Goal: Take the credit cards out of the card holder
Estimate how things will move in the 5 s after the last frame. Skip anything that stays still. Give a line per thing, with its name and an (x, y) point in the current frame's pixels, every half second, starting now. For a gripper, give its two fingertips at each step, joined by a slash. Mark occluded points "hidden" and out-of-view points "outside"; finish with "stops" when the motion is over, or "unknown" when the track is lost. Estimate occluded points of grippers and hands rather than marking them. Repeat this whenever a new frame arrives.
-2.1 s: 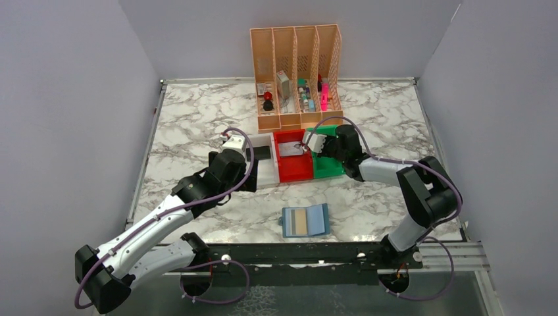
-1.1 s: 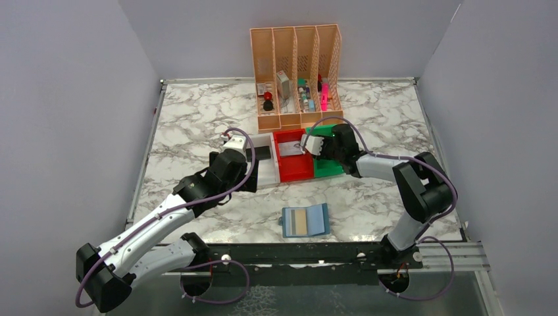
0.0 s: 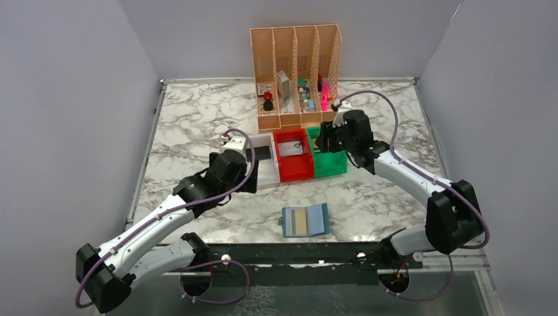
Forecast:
robot's right gripper: (316, 142)/(327, 140) (320, 158)/(329, 158) (322, 153)/(328, 153) (320, 156)/(326, 156) (319, 152)/(326, 152) (320, 152)/(328, 152) (314, 175)/(324, 174) (295, 218)/(307, 214) (292, 224)/(307, 219) (293, 221)/(299, 219) (294, 219)/(294, 219)

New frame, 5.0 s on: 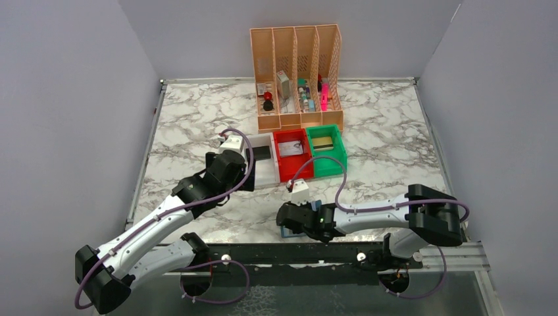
gold credit card: hidden hidden (296, 217) (299, 217) (302, 217) (303, 217) (304, 217) (305, 217) (308, 217) (311, 217) (315, 217)
robot's left gripper: (225, 173)/(252, 176) (248, 183)/(271, 188) (269, 196)/(287, 202) (285, 211)/(301, 215) (287, 216)/(299, 216) (290, 217)/(302, 217) (295, 216)/(306, 216) (294, 214)/(306, 214) (301, 214)/(310, 214) (309, 213)/(316, 214) (318, 218)/(322, 219)
robot's right gripper: (294, 219)/(294, 219) (293, 218)/(293, 218) (296, 215)/(296, 215) (297, 215)/(297, 215) (300, 216)/(300, 216) (300, 216)/(300, 216) (302, 216)/(302, 216) (302, 215)/(302, 215) (303, 215)/(305, 215) (317, 208)/(322, 209) (331, 204)/(336, 205)

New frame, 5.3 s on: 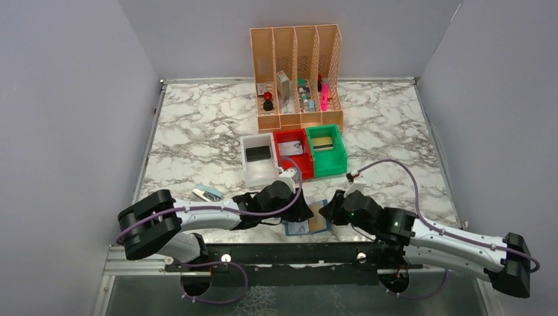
gold credit card: (316, 217) (318, 219) (319, 219) (318, 218) (317, 218) (315, 219) (312, 219) (308, 220) (306, 221) (303, 219) (300, 216)
silver credit card: (297, 220) (299, 220) (299, 220) (298, 220) (298, 220) (296, 221) (294, 222) (293, 222) (291, 222) (289, 222) (286, 220)
robot's left gripper: (308, 212)/(313, 214) (303, 213)/(313, 215) (307, 215)/(317, 217) (309, 215)/(316, 217) (310, 217)/(311, 217) (308, 217)/(308, 217) (305, 217)/(305, 217) (302, 218)/(302, 218) (300, 218)/(300, 218) (299, 217)/(299, 217) (295, 214)/(295, 214)
robot's right gripper: (320, 210)/(323, 210) (322, 217)/(326, 217) (324, 219)/(328, 219) (323, 218)/(327, 219) (323, 218)/(326, 219) (323, 218)/(326, 219) (323, 218)/(326, 219) (319, 217)/(322, 217) (311, 218)/(314, 218) (313, 216)/(315, 216) (311, 211)/(311, 211)

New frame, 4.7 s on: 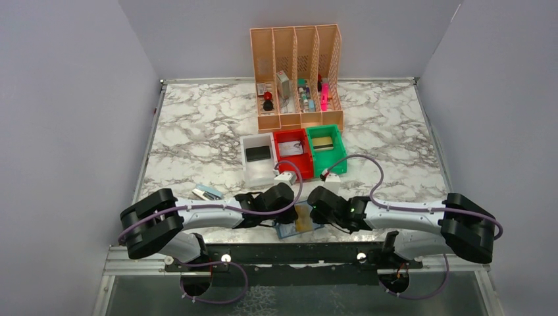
gold credit card: (303, 218) (298, 215) (296, 215) (294, 215) (293, 213) (290, 208) (280, 197) (276, 186) (279, 187) (284, 193) (288, 196)
robot's left gripper: (297, 216)/(297, 216) (293, 212)/(293, 212) (291, 212)/(291, 212) (288, 213)/(289, 213) (291, 215)/(294, 216) (287, 208)/(287, 208) (279, 199)/(279, 199) (270, 186)/(270, 186) (279, 194)/(279, 194) (284, 193)/(284, 193) (284, 198)/(284, 198)
robot's right gripper: (312, 214)/(313, 214) (311, 211)/(311, 211) (308, 211)/(310, 211) (298, 215)/(302, 215) (298, 215)/(301, 215) (304, 213)/(308, 213) (302, 203)/(308, 203) (299, 200)/(309, 200) (293, 204)/(300, 202) (291, 198)/(294, 197) (292, 195)/(293, 194)

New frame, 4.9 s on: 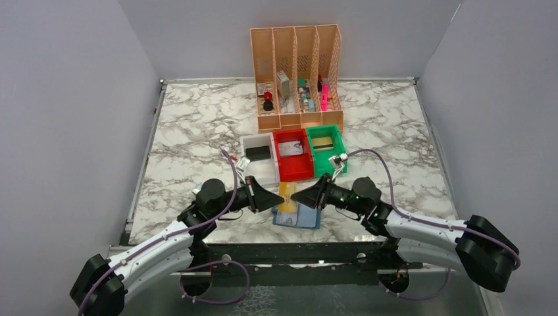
gold credit card: (288, 196) (288, 196) (300, 182) hidden hidden hidden hidden hidden hidden hidden (323, 143)
robot's left gripper: (284, 198)/(284, 198) (283, 198)/(283, 198) (270, 187)/(285, 190) (234, 167)/(260, 169) (218, 170)/(246, 171) stops
robot's right gripper: (292, 196)/(293, 195) (293, 195)/(293, 195) (304, 184)/(304, 184) (326, 157)/(326, 157) (328, 139)/(328, 139) (321, 141)/(321, 141) (325, 140)/(325, 140) (322, 139)/(322, 139) (320, 143)/(321, 143) (320, 147)/(321, 142) (323, 124)/(329, 121)

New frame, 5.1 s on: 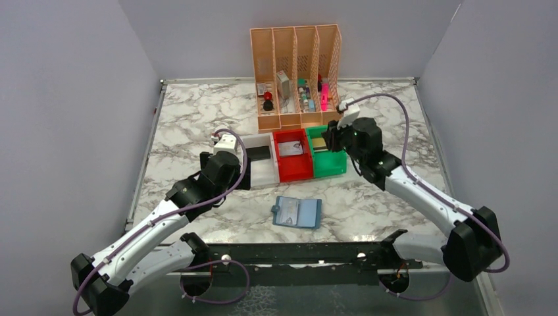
robot's left gripper: (220, 171)/(247, 174) (261, 189)/(277, 195) (284, 214)/(297, 223) (290, 218)/(303, 224) (279, 209)/(293, 213) (279, 210)/(287, 212) (281, 212)/(282, 212) (281, 212)/(281, 212) (281, 207)/(289, 209) (290, 212)/(296, 214) (292, 212)/(296, 213)
robot's right gripper: (321, 135)/(327, 132) (299, 198)/(301, 197) (294, 209)/(296, 209) (296, 212)/(299, 213) (296, 211)/(299, 212) (295, 211)/(297, 211) (297, 212)/(297, 212) (302, 214)/(302, 214) stops

